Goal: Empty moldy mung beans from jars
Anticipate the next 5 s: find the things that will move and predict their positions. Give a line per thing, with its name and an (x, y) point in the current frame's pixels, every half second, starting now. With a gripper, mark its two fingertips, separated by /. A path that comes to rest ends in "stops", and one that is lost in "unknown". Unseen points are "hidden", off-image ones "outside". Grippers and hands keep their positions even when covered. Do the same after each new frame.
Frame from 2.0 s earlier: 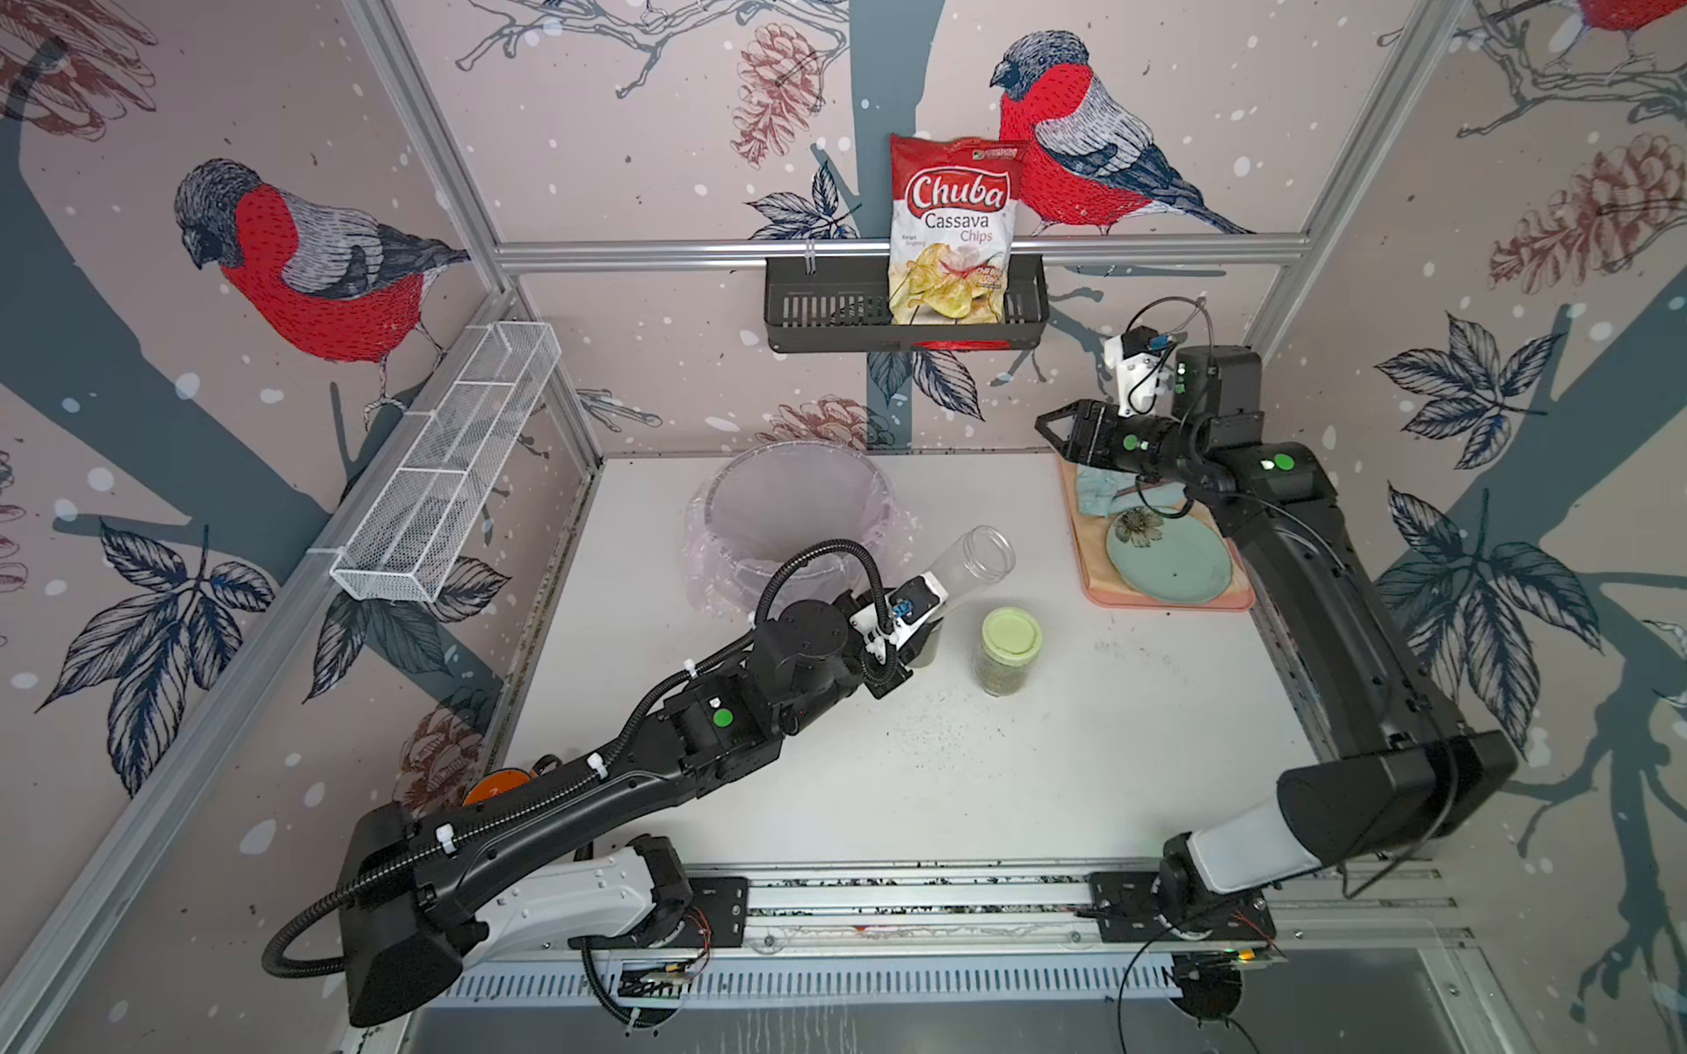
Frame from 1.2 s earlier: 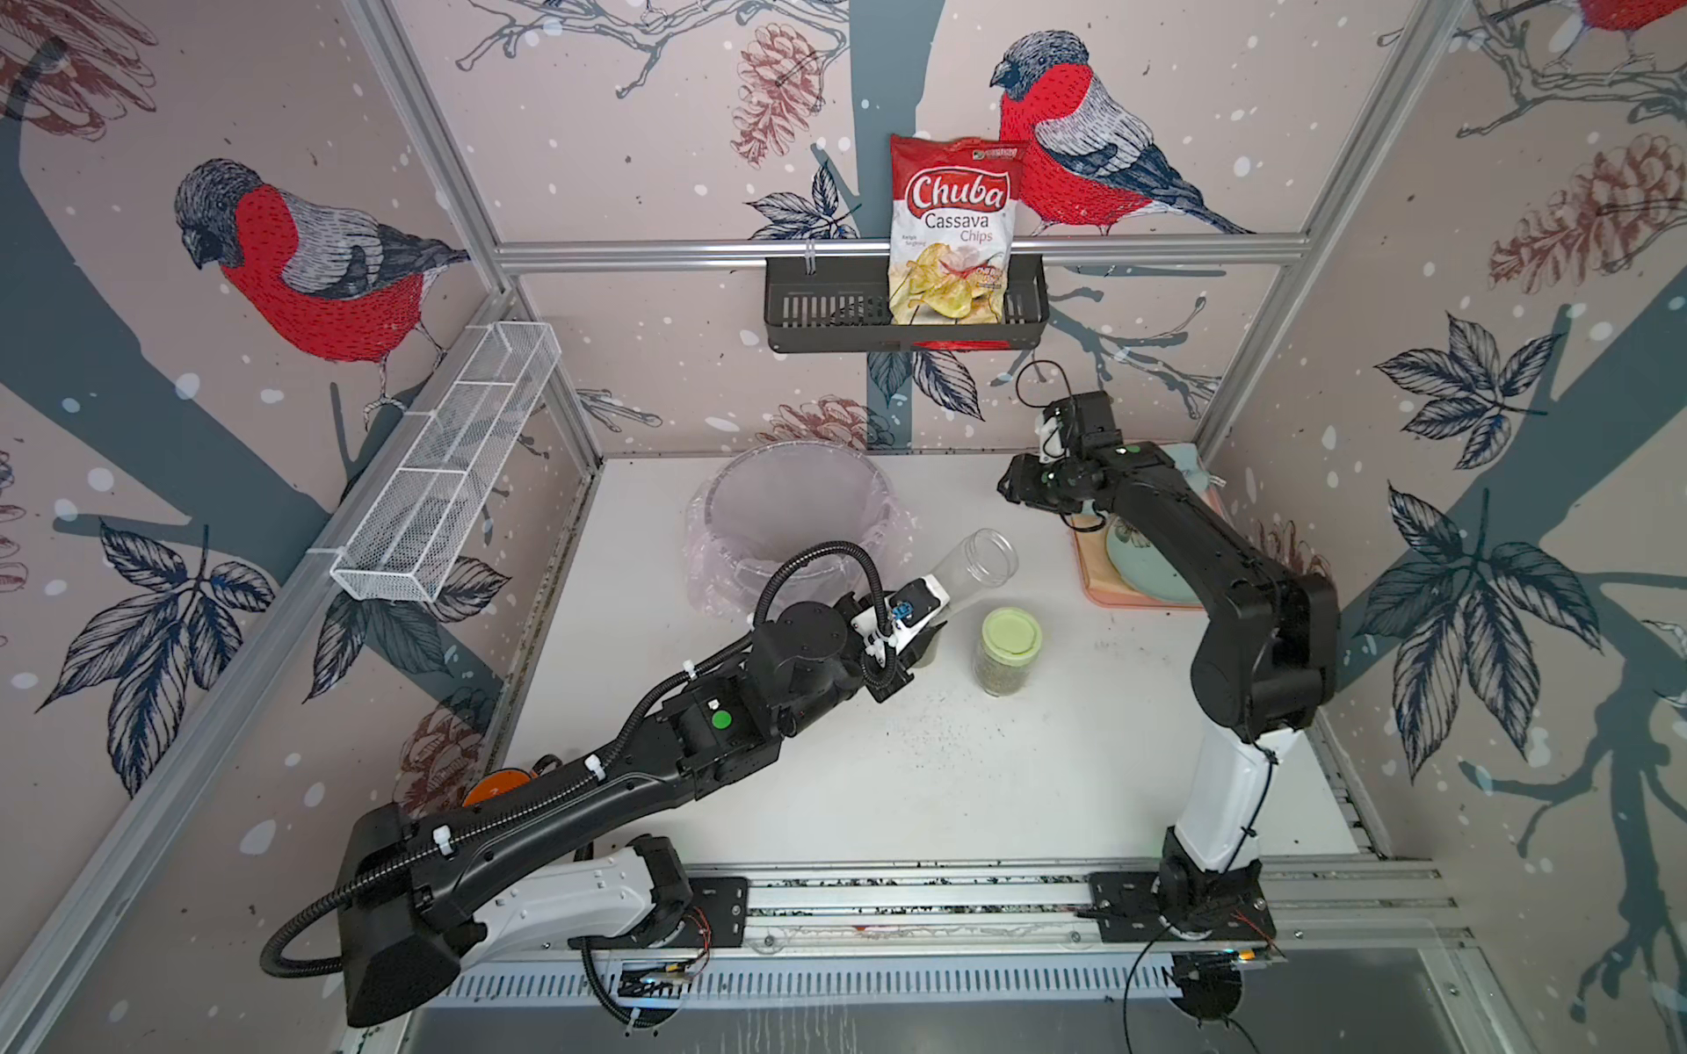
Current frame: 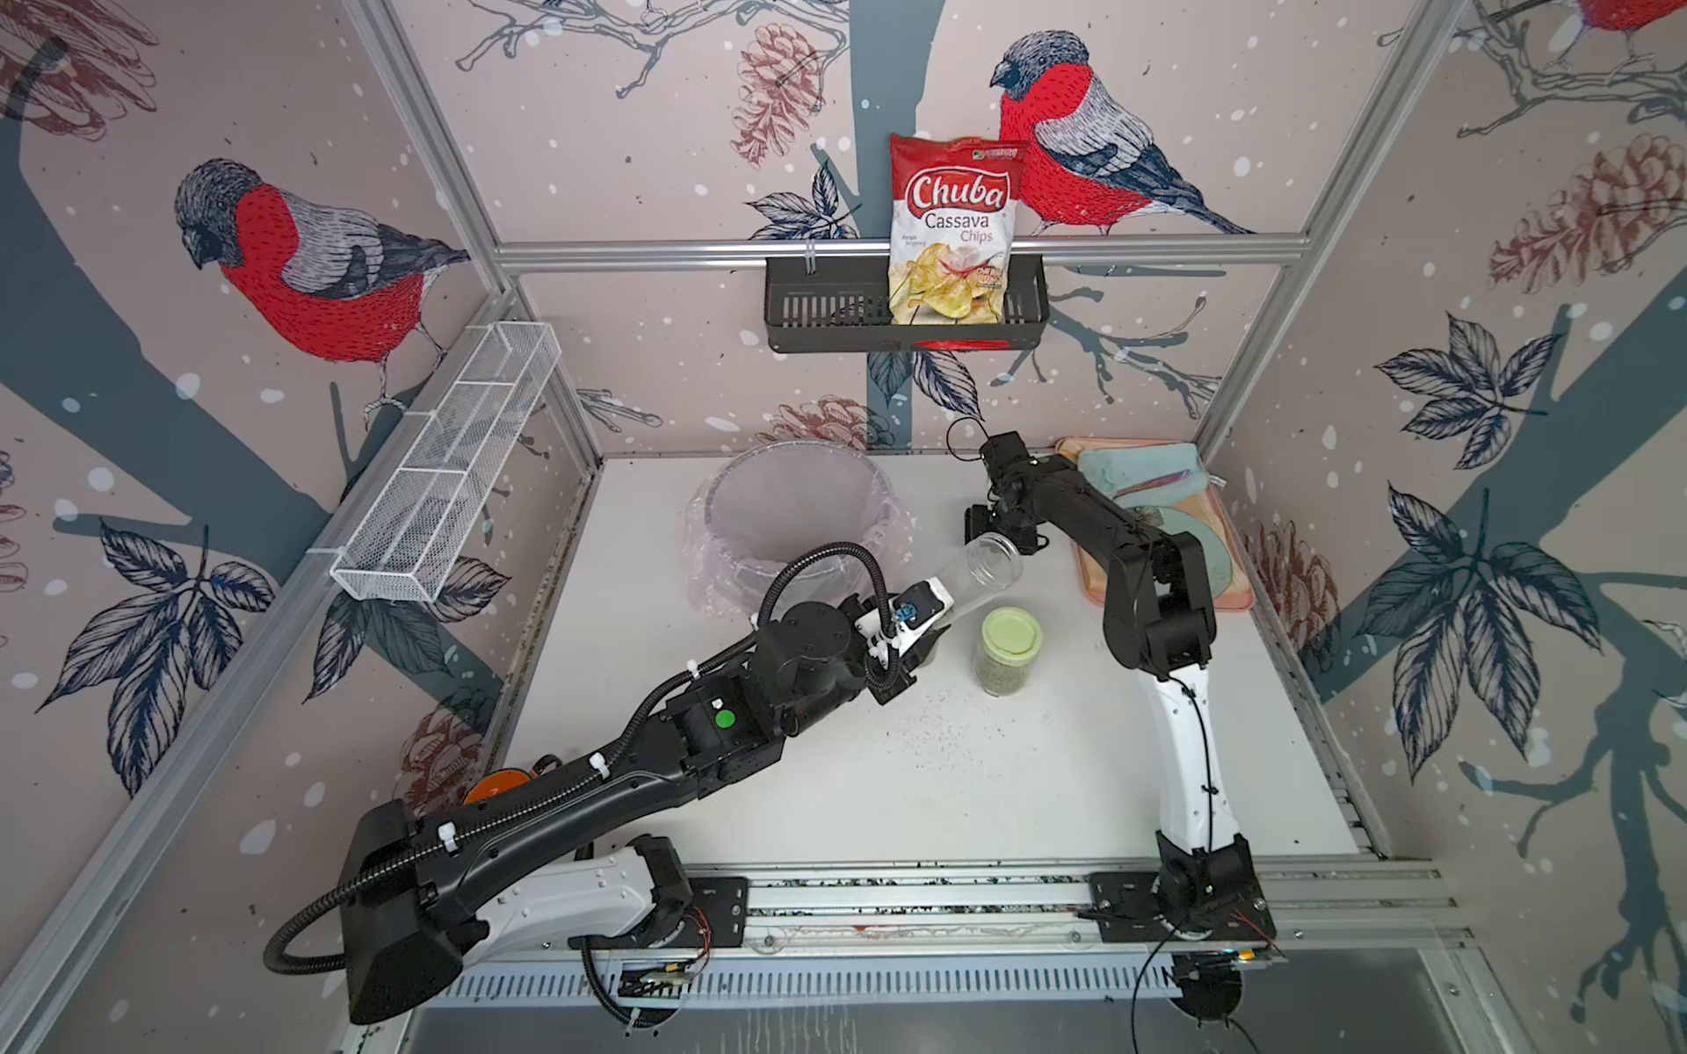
clear glass jar: (959, 582) (957, 574) (941, 519) (836, 490) (780, 493) (741, 500) (723, 506) (722, 506) (728, 501) stops
robot's left gripper: (922, 594)/(941, 620) (920, 586)/(941, 613) (891, 533)/(915, 557) (785, 514)/(812, 531) (719, 513)/(745, 528) (679, 510)/(703, 526) (663, 513)/(683, 531) (673, 500)/(686, 522) (670, 481)/(679, 505) (683, 474)/(686, 499) (692, 472)/(691, 496)
robot's right gripper: (966, 548)/(1004, 551) (969, 508)/(1012, 514) (992, 466)/(1036, 478) (958, 432)/(1000, 435) (905, 417)/(943, 409) (900, 399)/(939, 389) (891, 412)/(929, 403) (857, 413)/(893, 402) (856, 421)/(892, 407) (853, 444)/(880, 414) (835, 463)/(852, 425)

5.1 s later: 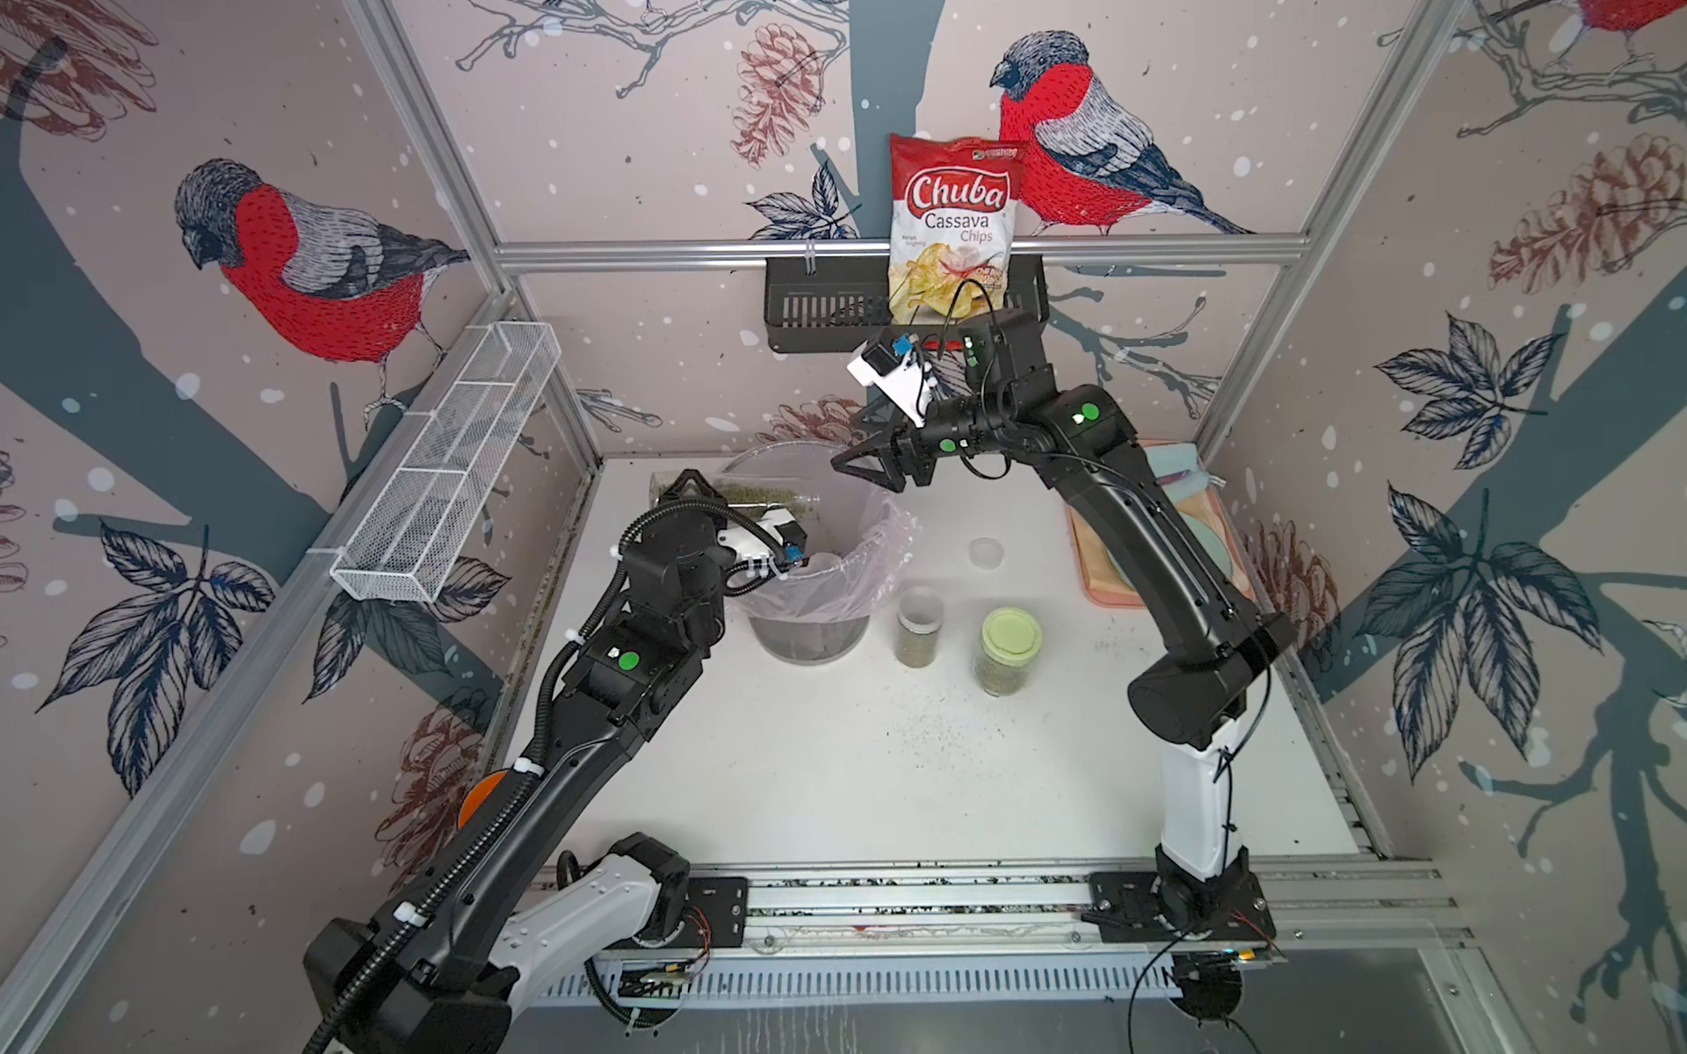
clear glass jar: (738, 493) (743, 498) (759, 506) (754, 511) (762, 512) (767, 514) (764, 511) stops
robot's left gripper: (690, 472)/(688, 496) (697, 470)/(692, 495) (705, 457)/(700, 482) (707, 475)/(701, 499) (719, 479)/(712, 503) (728, 480)/(719, 504) (726, 474)/(718, 498) (711, 467)/(705, 491) (712, 464)/(706, 488) (726, 450)/(720, 474) (731, 454)/(724, 477)
robot's right gripper: (834, 464)/(851, 425) (819, 473)/(834, 435) (802, 488)/(814, 452) (791, 505)/(803, 469) (786, 524)/(795, 486) (791, 533)/(797, 493) (802, 528)/(806, 487) (815, 544)/(817, 504) (828, 525)/(833, 485) (833, 523)/(838, 481) (819, 521)/(824, 478)

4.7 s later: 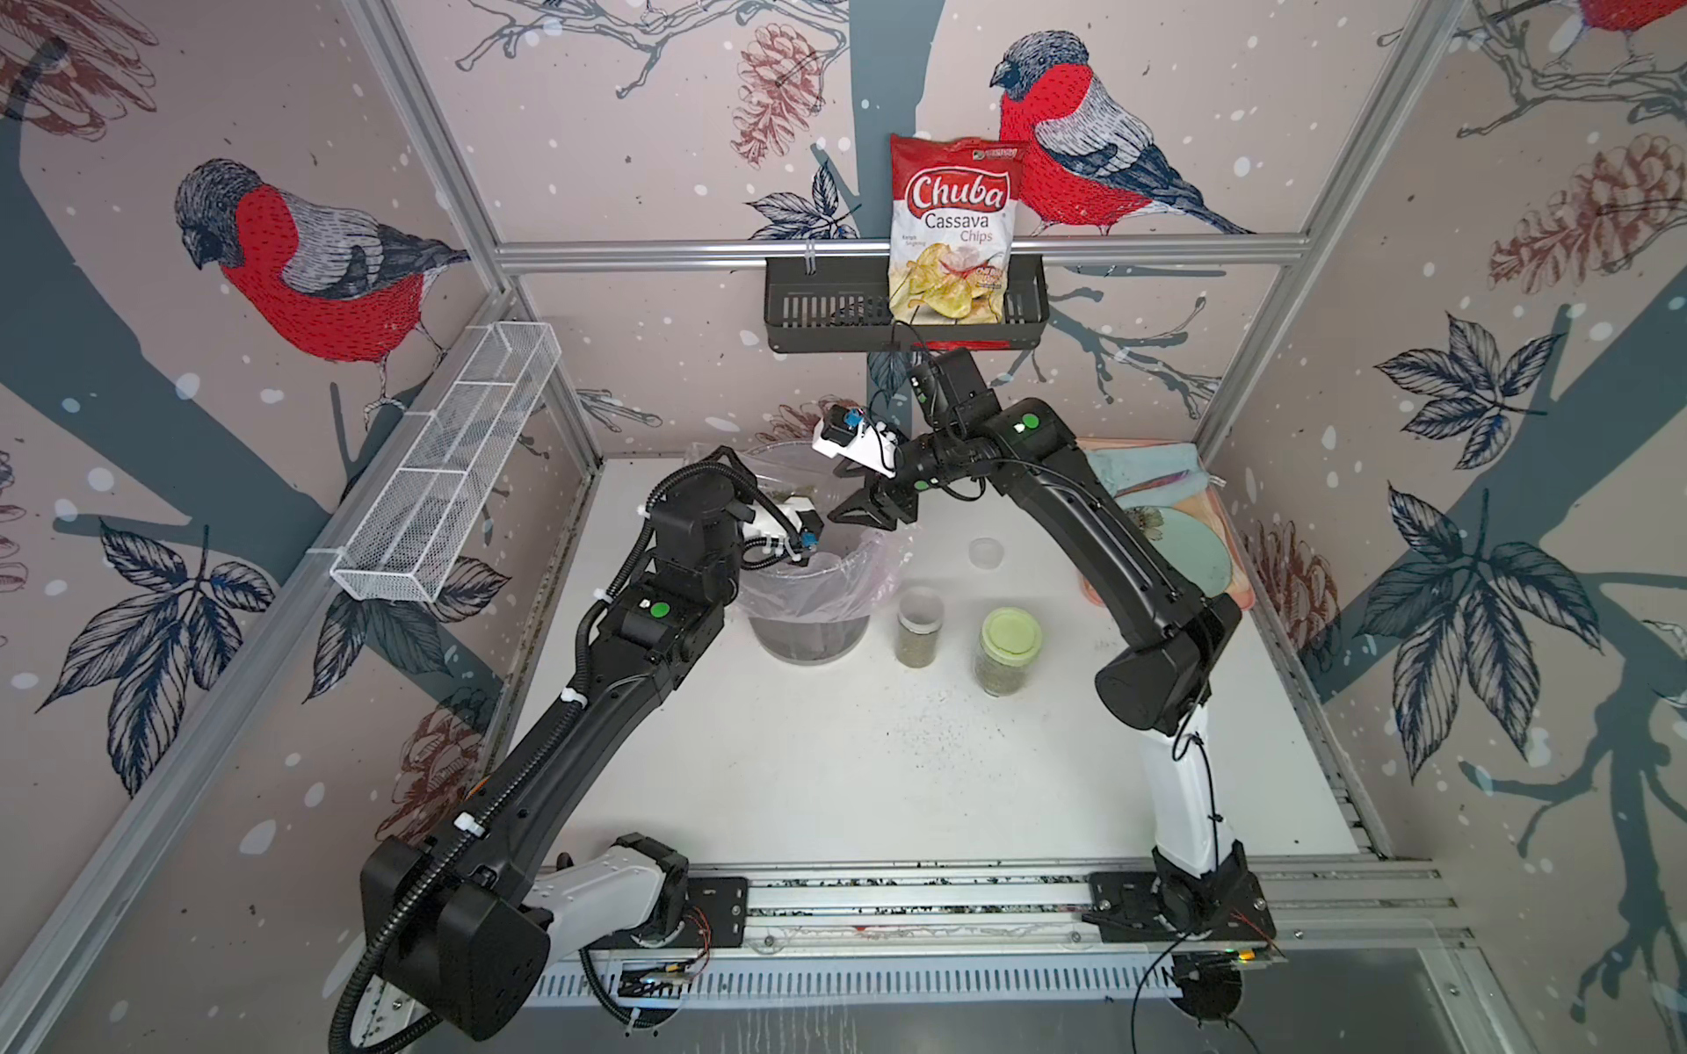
clear glass jar: (764, 498) (767, 501) (770, 503) (770, 503) (770, 500) (769, 491) (766, 457) (750, 445) (748, 426) (751, 414) (754, 409)
robot's left gripper: (727, 449)/(720, 473) (734, 457)/(727, 480) (739, 462)/(731, 485) (738, 463)/(730, 488) (742, 452)/(728, 496) (745, 435)/(729, 496) (710, 413)/(713, 475) (652, 380)/(709, 440) (633, 388)/(718, 445) stops
robot's right gripper: (829, 519)/(835, 478) (812, 527)/(817, 484) (806, 532)/(810, 490) (805, 531)/(808, 496) (804, 536)/(807, 501) (804, 533)/(807, 499) (792, 491)/(802, 461) (757, 499)/(772, 473) (754, 494)/(772, 469) (757, 474)/(776, 452) (761, 471)/(780, 449)

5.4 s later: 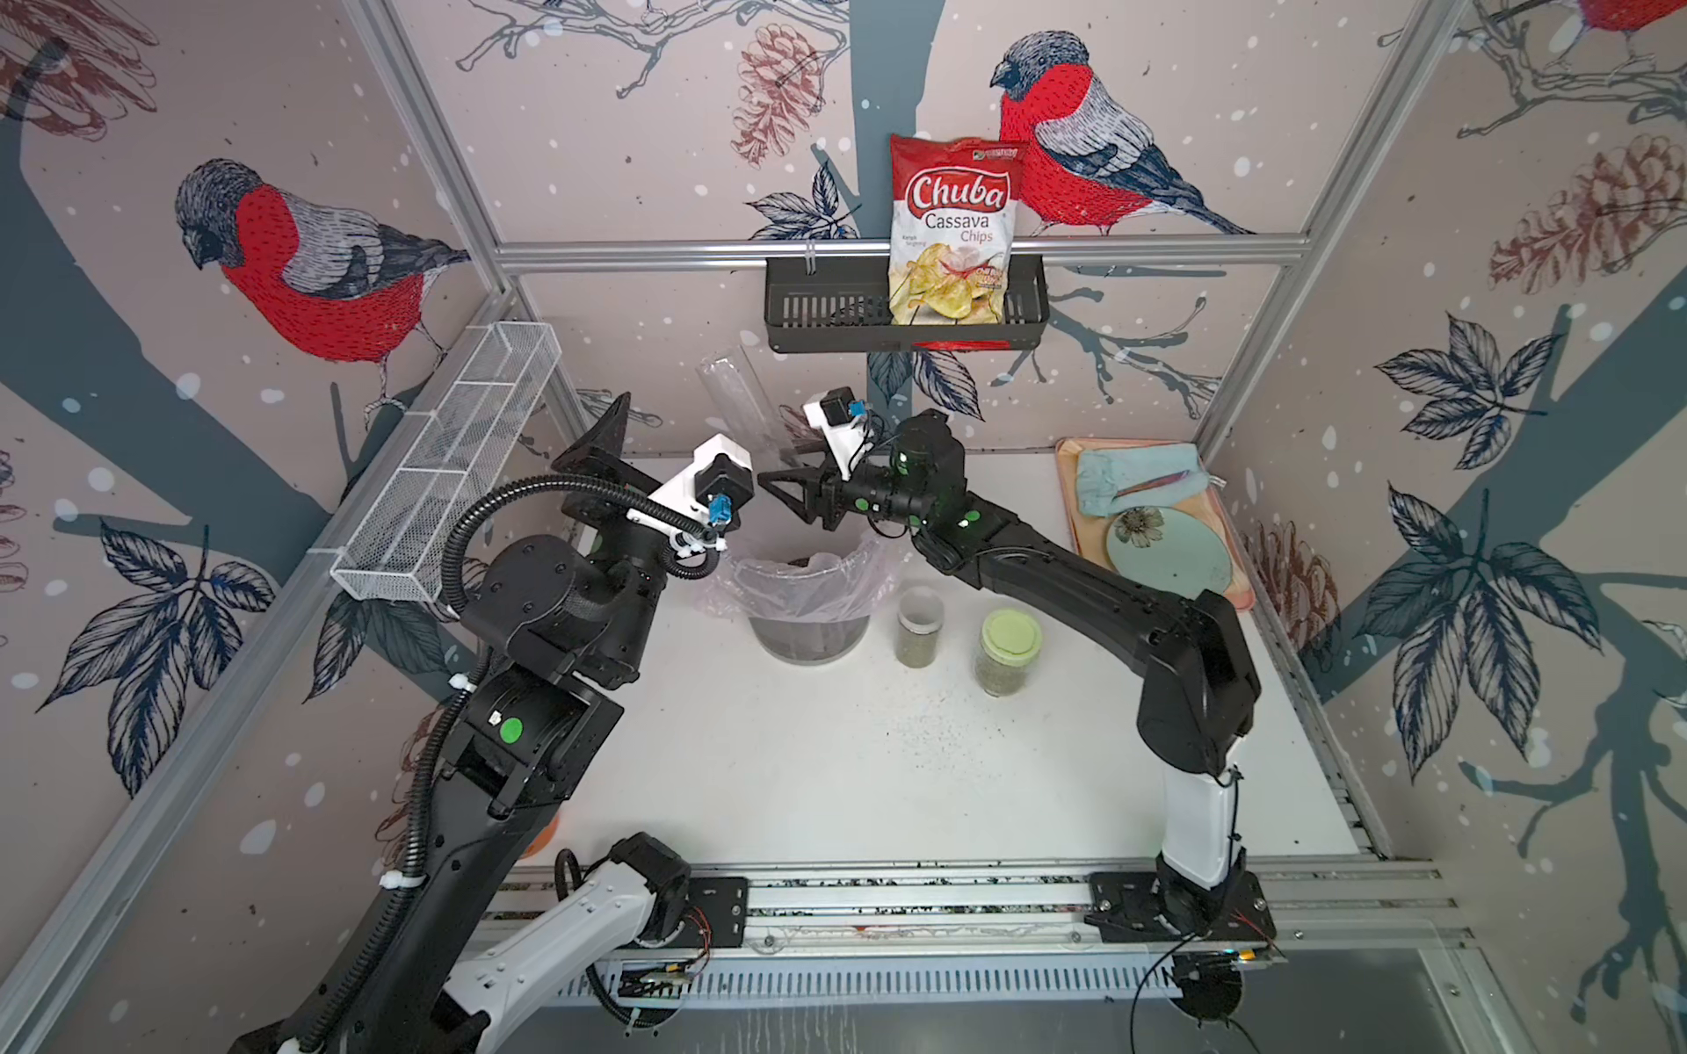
clear glass jar: (754, 422) (762, 430) (750, 422) (778, 352) (831, 375) (915, 386) (1000, 396) (1046, 482) (1049, 548) (1057, 564) (1058, 566)
robot's left gripper: (628, 396)/(716, 452) (625, 401)/(713, 456) (628, 401)/(715, 457) (619, 404)/(712, 457) (624, 413)/(720, 465) (634, 418)/(728, 471) (647, 420)/(741, 474) (676, 429)/(769, 481) (690, 441)/(782, 488) (684, 439)/(777, 481) (673, 436)/(769, 479)
robot's right gripper: (761, 480)/(780, 458) (767, 484)/(786, 463) (754, 476)/(774, 454) (786, 423)/(800, 415) (845, 444)/(847, 442) (912, 420)/(915, 418) (1009, 412)/(1028, 416) (1030, 510)/(1062, 516) (1036, 575)/(1068, 578) (1049, 585)/(1082, 587) (1050, 589)/(1089, 590)

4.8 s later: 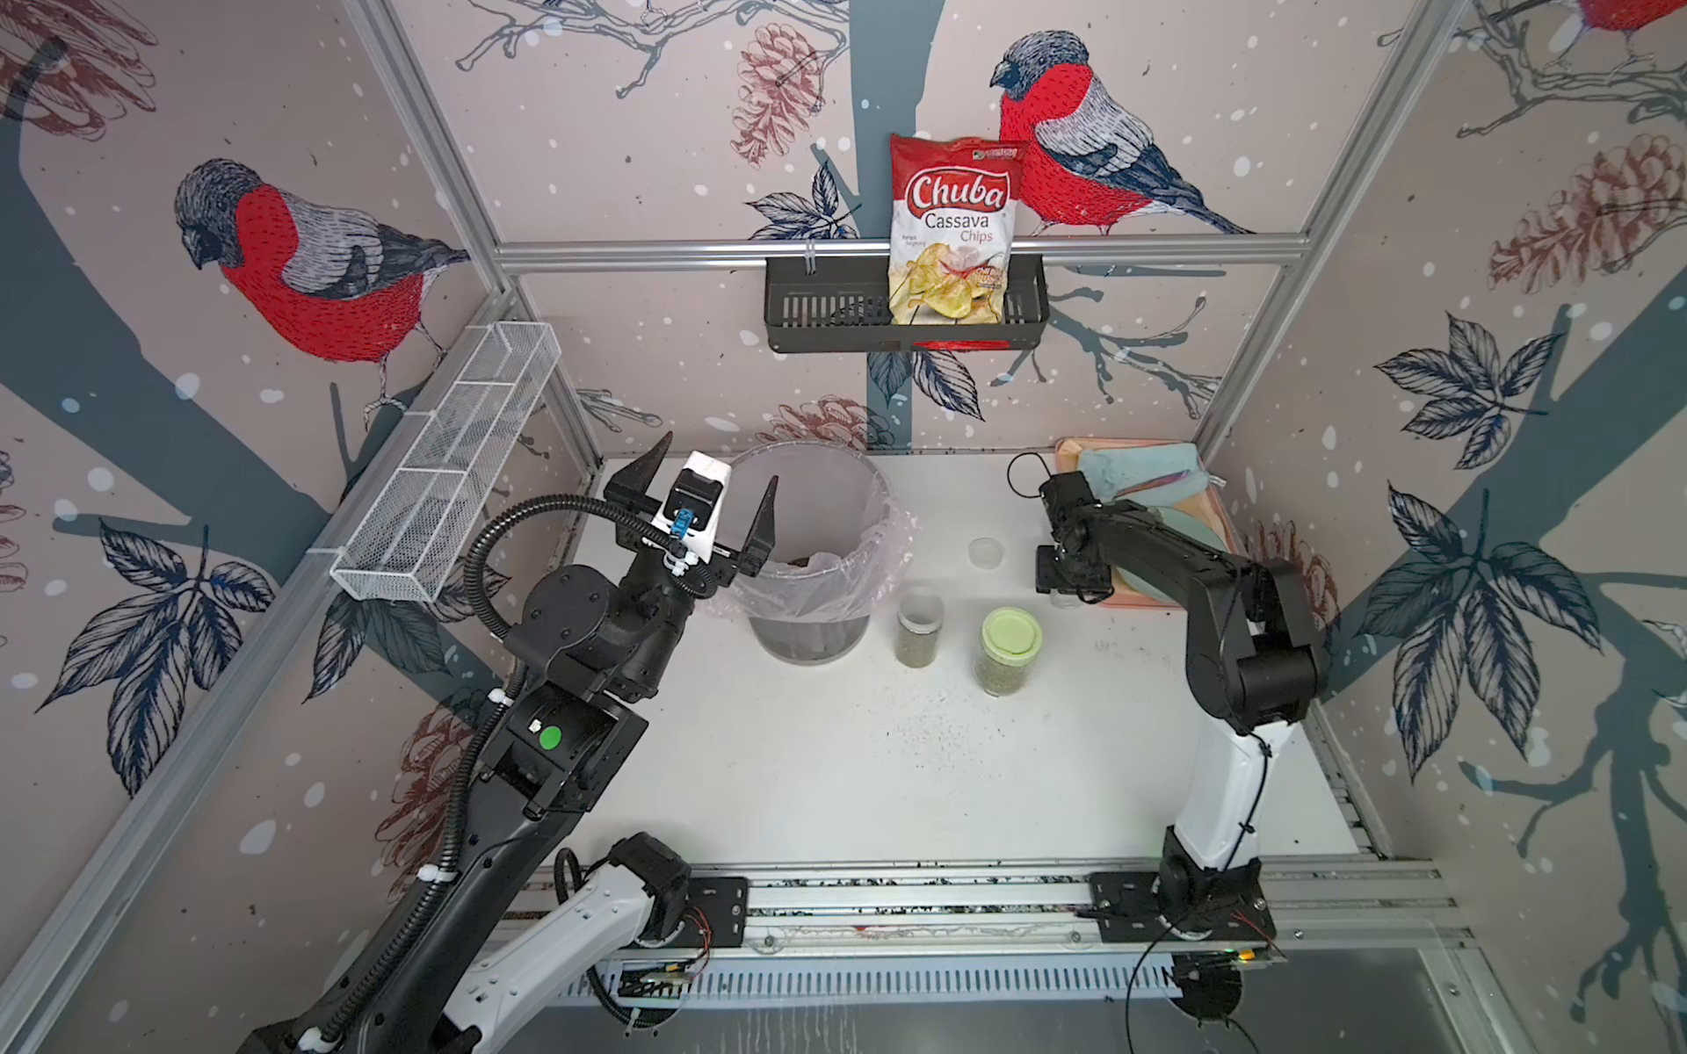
robot's left gripper: (674, 436)/(770, 477) (672, 434)/(768, 476) (637, 405)/(744, 430) (690, 385)/(787, 414) (818, 454)/(906, 491) (765, 599)/(849, 621) (696, 613)/(783, 613) (664, 610)/(753, 604) stops
robot's right gripper: (1048, 586)/(1084, 588) (1053, 585)/(1096, 586) (1062, 532)/(1115, 537) (1086, 450)/(1157, 467) (962, 515)/(1025, 506) (927, 575)/(981, 557) (908, 620)/(959, 595) (895, 625)/(952, 598) (896, 625)/(952, 600) (895, 624)/(944, 604) (894, 626)/(935, 610)

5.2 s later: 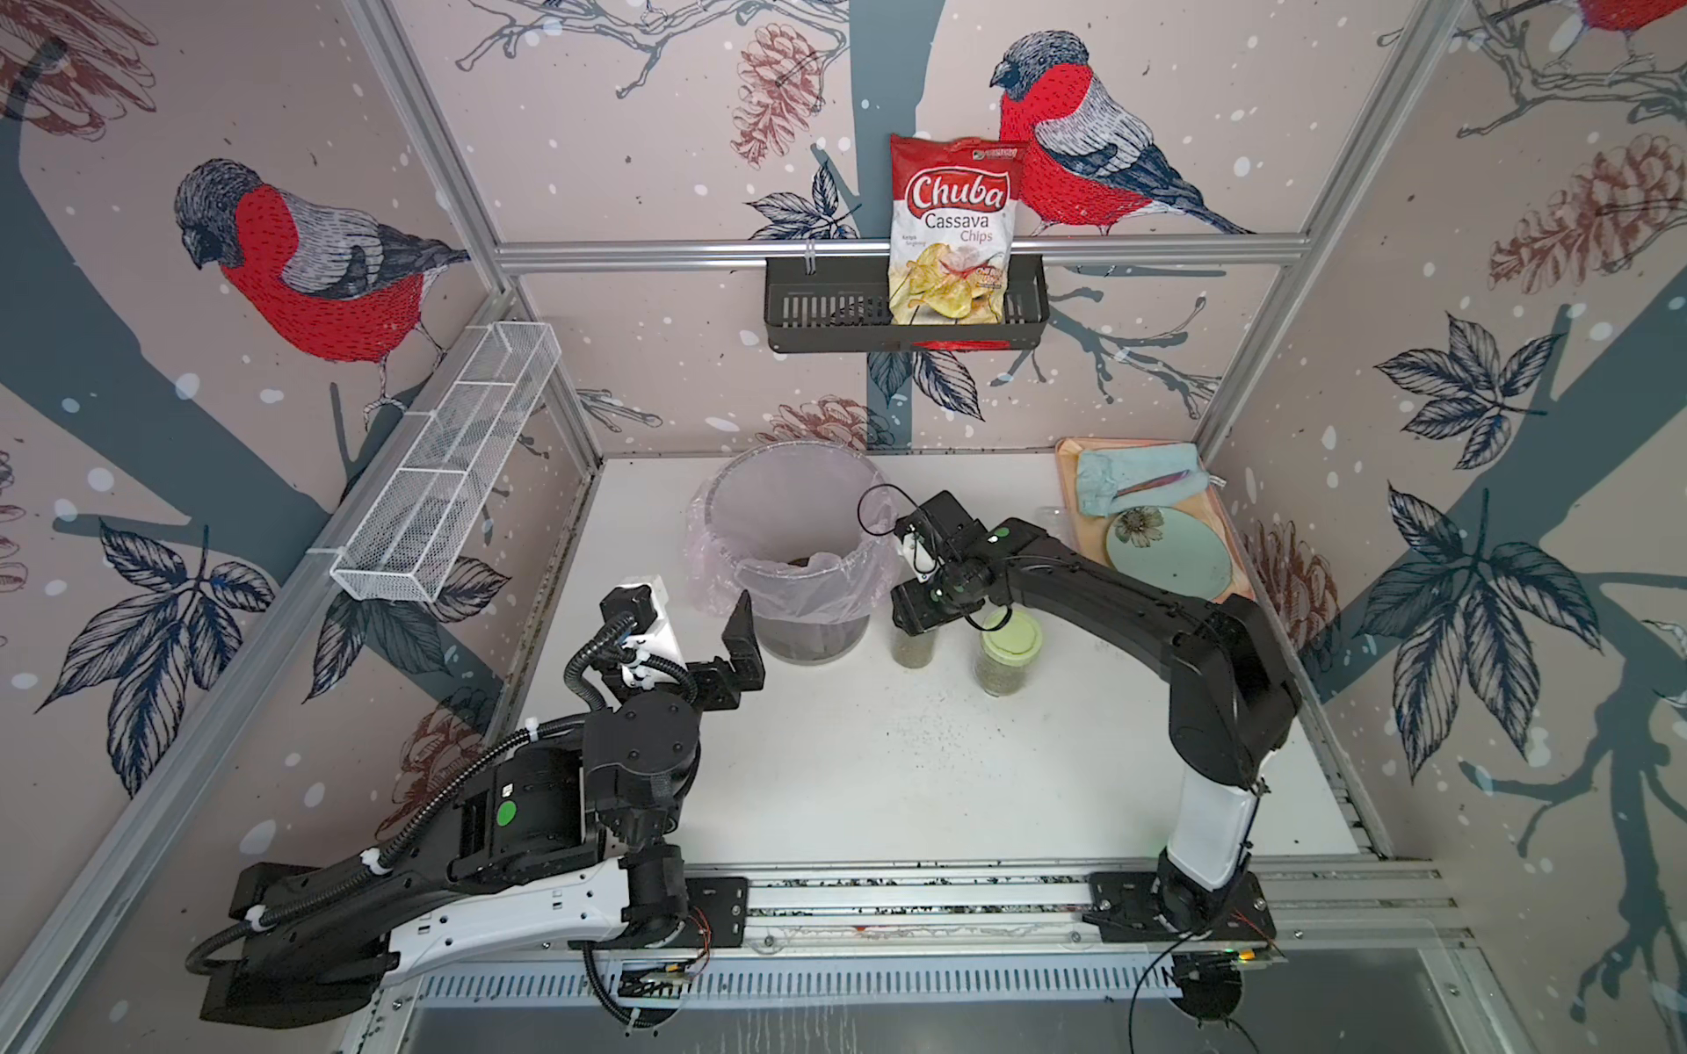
lidless jar of mung beans: (915, 627) (930, 612) (945, 596) (959, 575) (970, 551) (952, 573) (936, 592) (927, 602) (925, 606) stops
robot's left gripper: (653, 604)/(745, 596) (649, 603)/(741, 594) (644, 596)/(739, 590) (692, 561)/(787, 593) (815, 570)/(880, 638) (889, 610)/(930, 693) (889, 583)/(941, 657) (883, 571)/(939, 639) (887, 572)/(935, 630) (890, 583)/(927, 631) (891, 587)/(924, 631)
robot's right gripper: (896, 623)/(933, 608) (905, 623)/(941, 609) (924, 601)/(962, 590) (951, 549)/(991, 540) (970, 535)/(1009, 528) (967, 554)/(1005, 542) (943, 583)/(979, 566) (925, 587)/(960, 568) (917, 595)/(952, 577) stops

